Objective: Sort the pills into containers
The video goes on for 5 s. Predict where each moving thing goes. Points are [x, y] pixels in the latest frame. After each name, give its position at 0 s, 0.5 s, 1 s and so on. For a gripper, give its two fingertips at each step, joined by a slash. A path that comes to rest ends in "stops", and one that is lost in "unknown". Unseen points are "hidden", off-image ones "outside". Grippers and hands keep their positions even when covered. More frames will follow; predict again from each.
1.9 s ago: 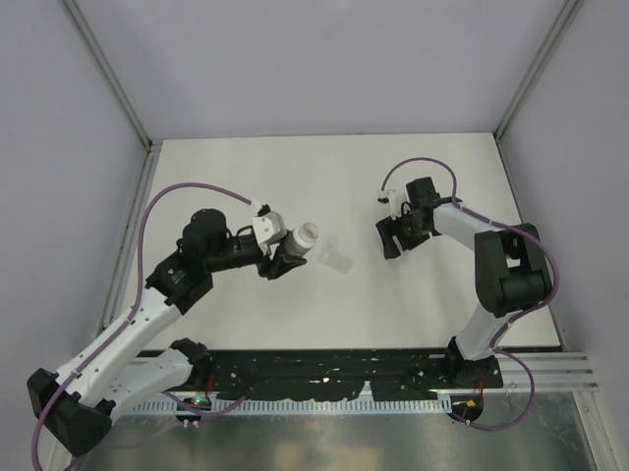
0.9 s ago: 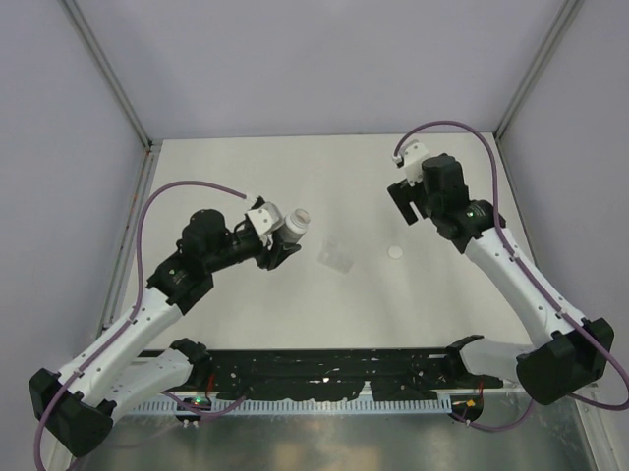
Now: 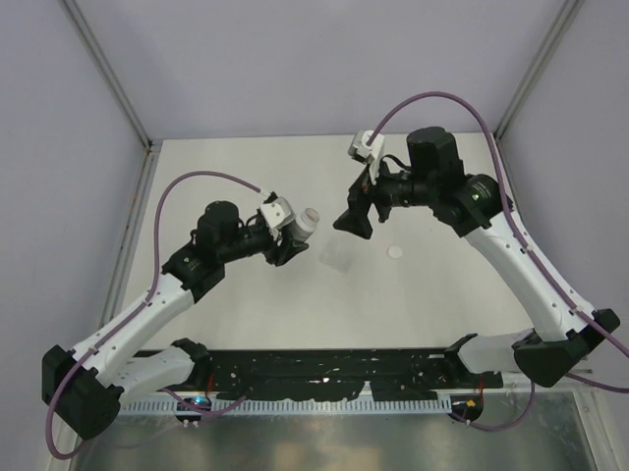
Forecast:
white pill bottle: [302, 227] [305, 226] [304, 225] [304, 225] [304, 224] [302, 216] [298, 203] [298, 194] stops
robot's left gripper: [298, 226]/[308, 243] [303, 224]/[312, 242] [304, 225]/[313, 242] [305, 226]/[314, 243] [304, 225]/[313, 242] [298, 208]/[316, 243] [288, 190]/[309, 224] [290, 188]/[309, 220] [293, 192]/[307, 217] stops
robot's right gripper: [335, 224]/[349, 191] [312, 239]/[322, 209] [304, 237]/[314, 211] [302, 236]/[310, 216] [302, 233]/[308, 217] [302, 224]/[308, 208] [300, 208]/[305, 195] [298, 199]/[301, 189] stops

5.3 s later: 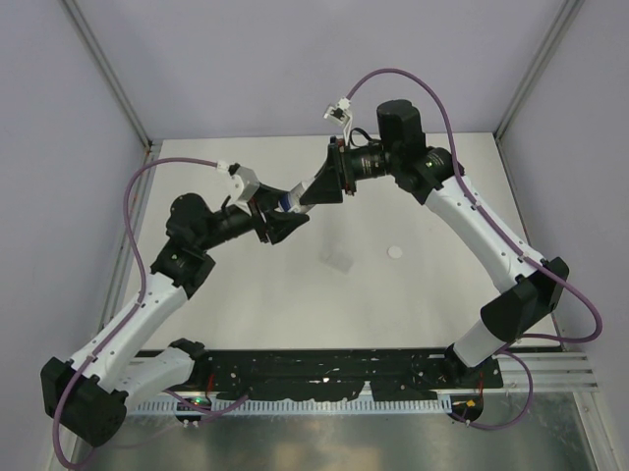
white pill bottle: [299, 196] [297, 199] [294, 205] [291, 222] [297, 239] [304, 246] [309, 248] [310, 248] [312, 251] stops
robot's left gripper: [298, 197]/[308, 214] [298, 196]/[308, 213] [292, 203]/[303, 220] [286, 222]/[297, 238] [291, 240]/[301, 254] [296, 251]/[305, 263] [301, 251]/[310, 263] [302, 251]/[311, 262] [303, 253]/[313, 264] [303, 257]/[313, 268] [303, 258]/[313, 269]
robot's right gripper: [301, 201]/[304, 193] [302, 204]/[306, 193] [311, 202]/[320, 186] [336, 213]/[349, 194] [351, 243]/[368, 223] [355, 250]/[373, 231] [357, 247]/[376, 228] [361, 245]/[380, 227] stops

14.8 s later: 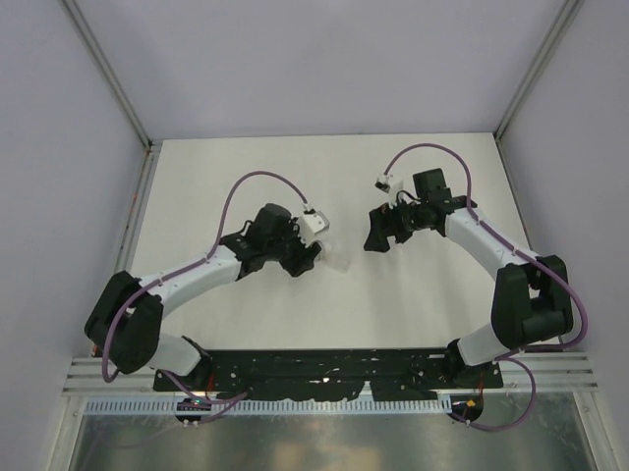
white pill bottle: [312, 248] [310, 238] [319, 227] [325, 231] [331, 237] [333, 237] [333, 239] [326, 242] [319, 247] stops
robot's left gripper: [302, 250]/[312, 265] [301, 237]/[312, 252] [314, 227]/[323, 242] [322, 234]/[329, 250] [327, 238]/[334, 254] [327, 239]/[335, 255] [328, 241]/[335, 257] [318, 241]/[326, 259] [312, 247]/[319, 266] stops
robot's right gripper: [366, 247]/[384, 234] [359, 244]/[375, 230] [342, 232]/[356, 217] [334, 233]/[344, 220] [336, 231]/[347, 218] [338, 230]/[349, 217] [339, 230]/[352, 216] [360, 234]/[379, 216] [379, 256]/[401, 240] [387, 261]/[409, 247] [387, 260]/[406, 248]

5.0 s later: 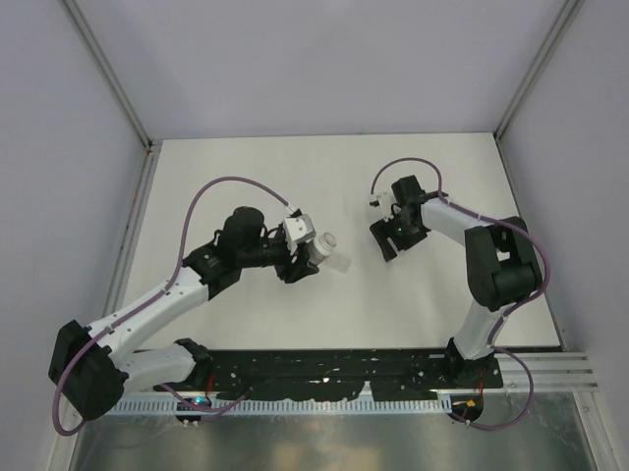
white bottle cap: [395, 252] [395, 252] [396, 253] [383, 234] [359, 226] [344, 230] [336, 236] [332, 238] [330, 241] [329, 243] [323, 241]
robot's right gripper: [387, 260]/[406, 248] [390, 258]/[403, 250] [391, 259]/[401, 252] [377, 235]/[387, 227] [355, 231]/[360, 219] [342, 243]/[344, 229] [337, 245]/[338, 232] [333, 248]/[334, 234] [331, 251]/[331, 238] [331, 252]/[330, 240] [325, 249]/[326, 239]

